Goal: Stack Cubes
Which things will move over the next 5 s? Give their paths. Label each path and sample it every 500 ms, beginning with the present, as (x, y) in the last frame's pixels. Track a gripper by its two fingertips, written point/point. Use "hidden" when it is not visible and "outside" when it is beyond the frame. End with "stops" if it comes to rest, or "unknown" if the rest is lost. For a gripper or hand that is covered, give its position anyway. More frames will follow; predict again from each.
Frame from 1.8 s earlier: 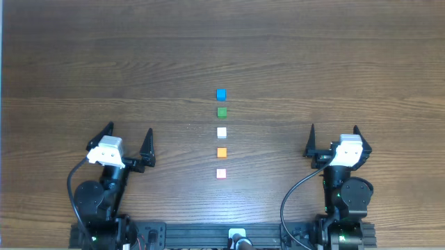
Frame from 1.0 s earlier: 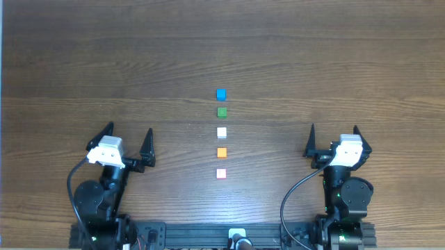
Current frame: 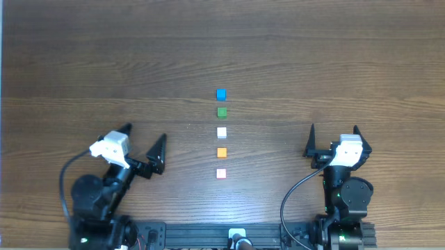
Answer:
robot's left gripper: (132, 125)/(164, 135) (160, 130)/(188, 143) (195, 154)/(232, 157) (202, 178)/(236, 174) (203, 182)/(234, 177) (206, 177)/(235, 173) (208, 176)/(232, 174) (210, 177)/(228, 175) (213, 175)/(228, 174) (217, 175)/(226, 174) (213, 178)/(220, 178)

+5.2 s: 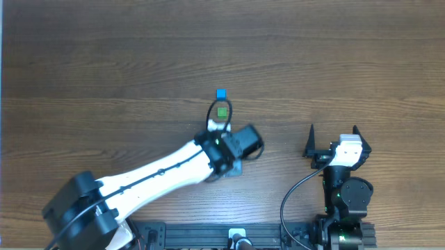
robot's left gripper: (218, 165)/(226, 165) (222, 123)/(229, 122) (219, 129)/(226, 128) (219, 132)/(226, 131) (219, 132)/(226, 132) (217, 132)/(224, 131) (218, 132)/(224, 131) (219, 132)/(226, 131) (219, 133)/(226, 132) (213, 134)/(231, 133) (213, 143)/(242, 142)

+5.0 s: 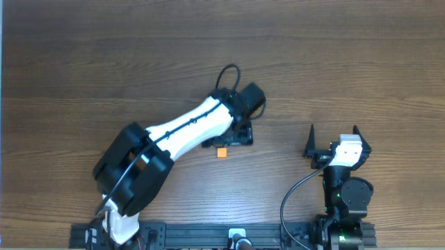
orange cube: (222, 153) hidden hidden hidden hidden hidden hidden hidden hidden hidden (221, 127)
robot's left gripper: (213, 143)/(242, 142) (210, 159)/(234, 158) (217, 158)/(228, 158) (219, 158)/(226, 158) (220, 146)/(227, 145) (218, 125)/(225, 124) (219, 129)/(226, 129) (219, 130)/(226, 130) (219, 132)/(226, 131) (218, 132)/(227, 131) (211, 127)/(243, 124)

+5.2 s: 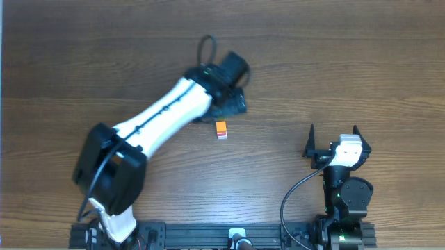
robot's left gripper: (204, 113)/(235, 106) (122, 65)/(156, 44) (46, 101)/(86, 84) (97, 120)/(133, 118) (114, 124)/(150, 129) stops
robot's right gripper: (314, 125)/(353, 126) (314, 125)/(353, 126) (314, 125)/(353, 126) (314, 125)/(353, 126) (314, 125)/(353, 126) (314, 125)/(353, 126) (314, 125)/(353, 126) (302, 126)/(340, 122) (295, 126)/(334, 112) (282, 69)/(322, 53) (208, 84)/(242, 74)

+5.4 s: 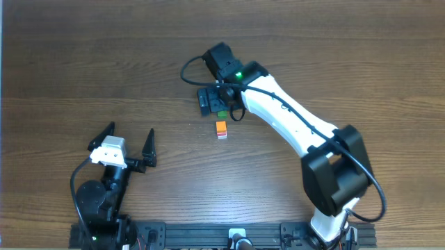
robot's right gripper: (205, 106)/(236, 100) (205, 114)/(233, 111) (210, 114)/(236, 112) (215, 114)/(230, 113) (220, 113)/(226, 113) (219, 107)/(223, 107) (225, 106)/(230, 106) (216, 117)/(222, 116) (217, 122)/(222, 122) (218, 122)/(223, 122) (220, 121)/(225, 121)

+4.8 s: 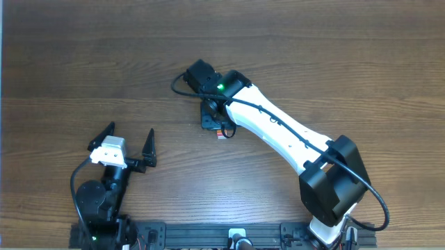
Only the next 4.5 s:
robot's right gripper: (219, 122)/(224, 122) (220, 121)/(225, 121) (220, 122)/(225, 122) (220, 122)/(225, 122) (220, 122)/(225, 122) (220, 123)/(225, 123) (217, 123)/(225, 123) (206, 125)/(237, 123) (203, 102)/(237, 100) (210, 97)/(238, 96)

